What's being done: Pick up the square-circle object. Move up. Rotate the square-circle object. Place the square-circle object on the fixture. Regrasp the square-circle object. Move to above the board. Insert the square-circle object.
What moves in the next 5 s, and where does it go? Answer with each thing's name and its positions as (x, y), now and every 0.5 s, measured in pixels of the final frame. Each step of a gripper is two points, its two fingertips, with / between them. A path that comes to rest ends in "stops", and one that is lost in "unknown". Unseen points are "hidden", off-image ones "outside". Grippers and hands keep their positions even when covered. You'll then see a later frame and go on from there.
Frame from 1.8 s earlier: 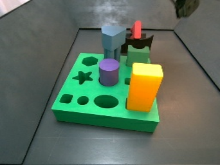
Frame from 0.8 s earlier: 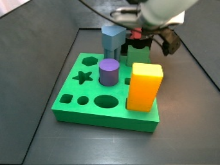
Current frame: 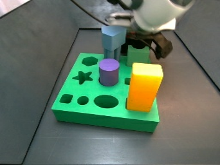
red square-circle two-legged peg: hidden (118, 12) (103, 2) (101, 0) stops
gripper: (135, 34)/(126, 34) (124, 17)/(114, 17) outside outside outside outside outside outside outside outside outside

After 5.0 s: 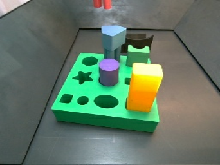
red square-circle two-legged peg: (102, 1) (100, 1) (98, 1) (96, 2) (94, 8) (95, 21) (96, 34) (97, 40) stops
gripper: outside outside outside outside (90, 3)/(101, 4) (91, 19)/(102, 20) (92, 31)/(102, 32) (93, 37)/(102, 37) (87, 30)/(109, 30) (85, 18)/(108, 17) (86, 20)/(107, 17)

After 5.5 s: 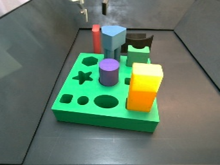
red square-circle two-legged peg: (97, 40) (97, 40) (97, 40) (97, 40) (97, 40) (97, 40) (97, 40) (97, 40) (95, 38) (93, 33) (91, 24)
gripper: (88, 21)/(105, 15) (91, 22)/(101, 15) (95, 22)/(98, 15) (100, 22)/(94, 15) (104, 21)/(90, 15) (106, 20)/(87, 16) (108, 19)/(86, 18) (107, 23)/(85, 22) (107, 36)/(86, 35) (101, 32)/(91, 32) (99, 17)/(88, 17)

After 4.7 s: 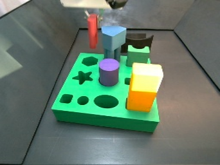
red square-circle two-legged peg: (92, 31) (90, 19) (87, 6) hidden hidden (93, 0) (97, 1) (101, 3) (105, 5) (107, 10) (104, 18)
gripper: (100, 28)/(90, 27) (98, 11)/(87, 11) outside outside outside outside outside outside outside outside/(91, 4) (101, 8)/(90, 13)

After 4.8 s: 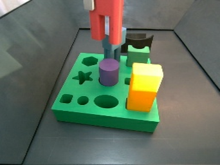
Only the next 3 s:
red square-circle two-legged peg: (107, 14) (99, 24) (95, 33) (94, 40) (94, 46) (86, 57) (76, 67)
gripper: (102, 6)/(91, 10) (95, 17)/(84, 22) (92, 27)/(81, 33) (90, 33)/(80, 39) (95, 37)/(84, 43) (82, 48)/(71, 55) (74, 63)/(62, 72)

